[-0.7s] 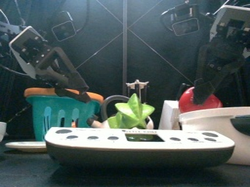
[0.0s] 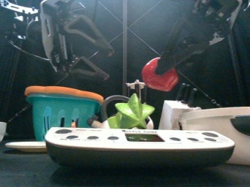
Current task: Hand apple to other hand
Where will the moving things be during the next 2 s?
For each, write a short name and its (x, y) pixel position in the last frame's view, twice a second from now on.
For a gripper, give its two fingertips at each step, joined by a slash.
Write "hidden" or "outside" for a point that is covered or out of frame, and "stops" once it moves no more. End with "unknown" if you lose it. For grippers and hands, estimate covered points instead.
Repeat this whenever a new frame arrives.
red apple: (160, 74) (147, 72) (142, 73) (139, 73) (137, 73)
left gripper: (113, 53)/(108, 78) (124, 27)/(118, 63) (140, 51)/(129, 83) (140, 53)/(130, 86) (139, 52)/(129, 86)
right gripper: (157, 74)/(162, 67) (143, 75)/(148, 65) (136, 77)/(142, 65) (134, 77)/(139, 65) (132, 77)/(138, 64)

